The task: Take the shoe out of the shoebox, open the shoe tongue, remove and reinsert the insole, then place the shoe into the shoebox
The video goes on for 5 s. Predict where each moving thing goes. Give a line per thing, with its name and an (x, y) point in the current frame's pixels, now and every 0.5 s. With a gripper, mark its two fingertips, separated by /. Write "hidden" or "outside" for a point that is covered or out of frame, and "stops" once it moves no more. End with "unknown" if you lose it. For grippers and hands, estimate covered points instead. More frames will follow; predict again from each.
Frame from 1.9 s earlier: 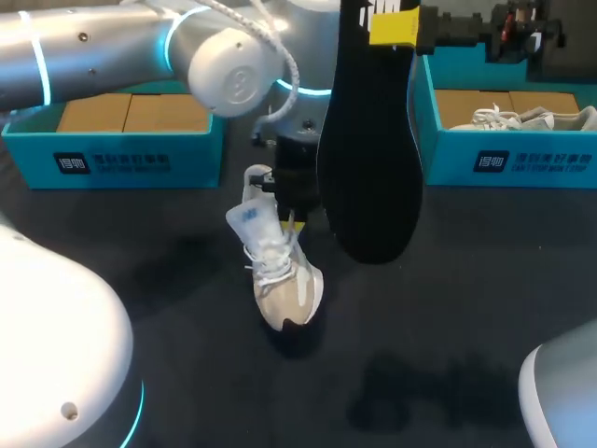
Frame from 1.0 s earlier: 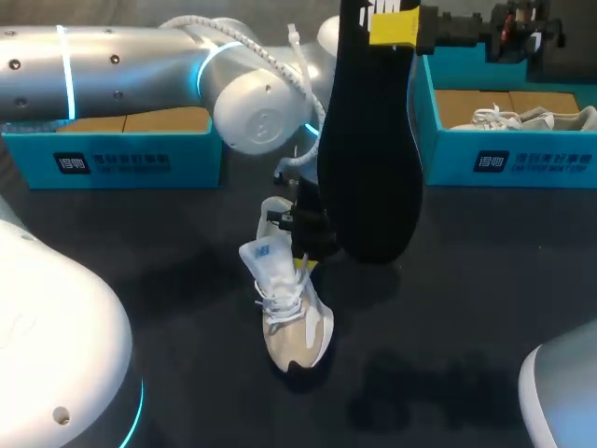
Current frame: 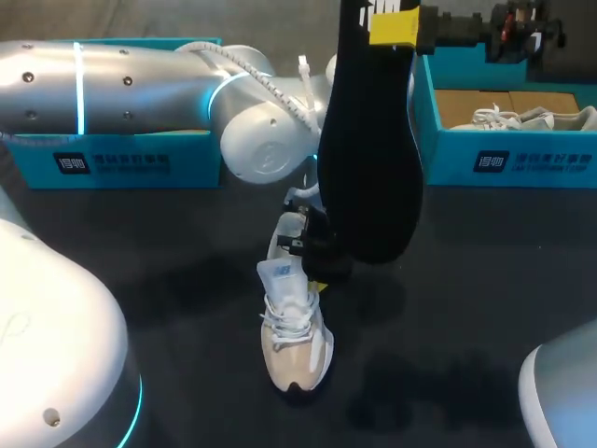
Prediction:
black and blue insole: (371, 129) (371, 129) (371, 129) (371, 129) (371, 129) (371, 129) (371, 129) (371, 129) (371, 129) (367, 120) (362, 109)
robot's left gripper: (313, 288)/(311, 287) (327, 284)/(311, 283) (359, 251)/(308, 256) (356, 208)/(304, 224) (338, 166)/(295, 195) (321, 137)/(300, 174) (317, 134)/(307, 175) (316, 123)/(309, 160) (311, 132)/(306, 167) stops
robot's right gripper: (371, 31)/(371, 31) (371, 31)/(371, 31) (371, 31)/(371, 31) (371, 31)/(371, 31) (371, 31)/(371, 31) (371, 31)/(371, 31) (371, 31)/(371, 31) (371, 31)/(371, 31) (371, 31)/(371, 31) (370, 33)/(371, 33) (371, 17)/(372, 19)

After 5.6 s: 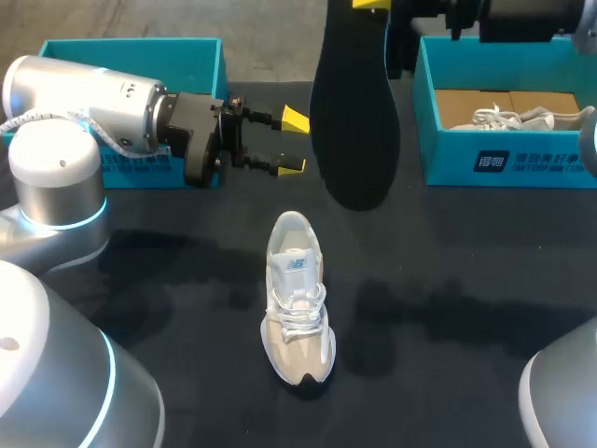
black and blue insole: (355, 95) (359, 81) (369, 86) (360, 101) (351, 135) (348, 138) (349, 132) stops
robot's left gripper: (309, 128)/(303, 164) (309, 128)/(304, 163) (309, 128)/(304, 163) (309, 128)/(304, 163) (309, 128)/(304, 163) (309, 128)/(304, 163) (306, 124)/(302, 159) (300, 122)/(301, 151) (316, 126)/(319, 149) (329, 130)/(331, 145) (349, 133)/(349, 142)
robot's right gripper: outside outside (371, 9)/(371, 11) (361, 31)/(361, 33) (354, 69)/(354, 71) (352, 75)/(352, 77) (353, 69)/(353, 71) stops

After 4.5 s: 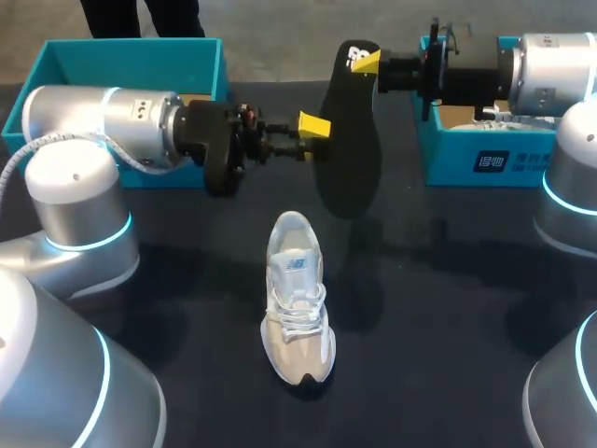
black and blue insole: (349, 132) (350, 129) (351, 127) (350, 128) (334, 130) (306, 133) (291, 136) (276, 140) (271, 141) (269, 144) (266, 148)
robot's left gripper: (329, 130)/(331, 145) (349, 133)/(349, 142) (353, 139)/(353, 142) (355, 141)/(355, 143) (338, 137)/(338, 140) (299, 140)/(299, 142) (271, 147)/(271, 149) (271, 147)/(271, 149) (271, 147)/(271, 149) (271, 147)/(271, 150) (266, 146)/(266, 150)
robot's right gripper: (352, 69)/(352, 70) (353, 69)/(353, 70) (353, 69)/(353, 70) (352, 63)/(352, 73) (358, 46)/(357, 96) (370, 67)/(365, 117) (376, 94)/(370, 144) (375, 98)/(369, 149) (370, 131)/(363, 179) (368, 137)/(361, 185) (368, 137)/(361, 184)

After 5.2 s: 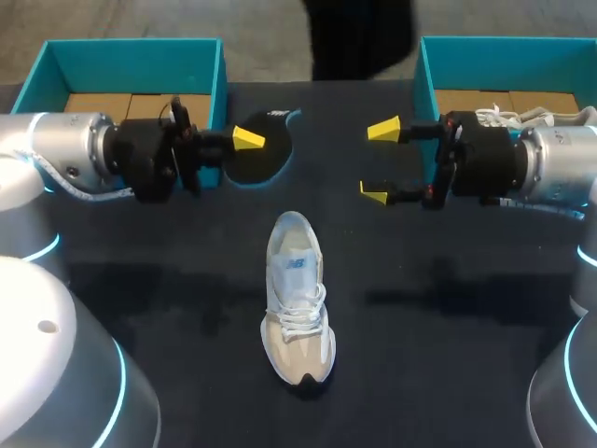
black and blue insole: (264, 149) (257, 136) (257, 131) (260, 133) (259, 128) (257, 125) (257, 125) (257, 128) (252, 128) stops
robot's left gripper: (263, 144)/(263, 148) (250, 132)/(251, 136) (251, 118)/(251, 122) (255, 121)/(255, 125) (255, 116)/(254, 120) (252, 103)/(251, 106) (251, 96)/(251, 97) (251, 95)/(250, 93) (240, 89)/(239, 87) stops

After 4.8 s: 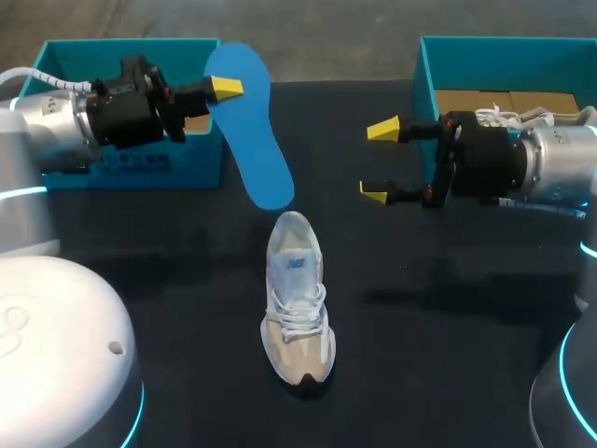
black and blue insole: (250, 125) (251, 129) (254, 141) stops
robot's left gripper: (242, 89)/(241, 86) (244, 94)/(243, 91) (247, 105)/(246, 102) stops
robot's right gripper: (367, 137)/(360, 184) (367, 137)/(360, 184) (367, 137)/(360, 184) (346, 139)/(345, 186) (307, 121)/(307, 167) (284, 107)/(286, 152) (280, 110)/(282, 142) (274, 114)/(275, 134) (266, 108)/(267, 124) (262, 114)/(263, 121) (259, 116)/(260, 120)

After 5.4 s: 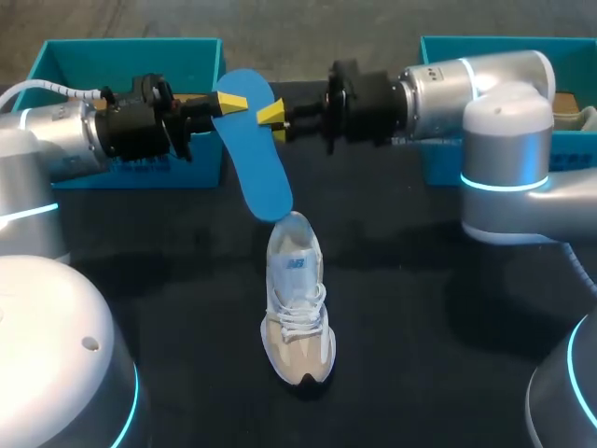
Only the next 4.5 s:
black and blue insole: (254, 144) (253, 146) (252, 143) (263, 150) (271, 157) (267, 165) (268, 172) (271, 177) stops
robot's left gripper: (247, 106)/(246, 103) (247, 106)/(246, 103) (247, 107)/(246, 102) (238, 126)/(233, 88) (190, 131)/(202, 92) (166, 112)/(193, 82) (169, 110)/(201, 82) (189, 102)/(234, 80) (211, 94)/(261, 78) (229, 85)/(284, 73)
robot's right gripper: (257, 120)/(257, 126) (248, 123)/(249, 128) (247, 124)/(248, 126) (257, 126)/(257, 128) (269, 140)/(269, 141) (264, 149)/(264, 151) (266, 153)/(266, 155) (267, 161)/(268, 163) stops

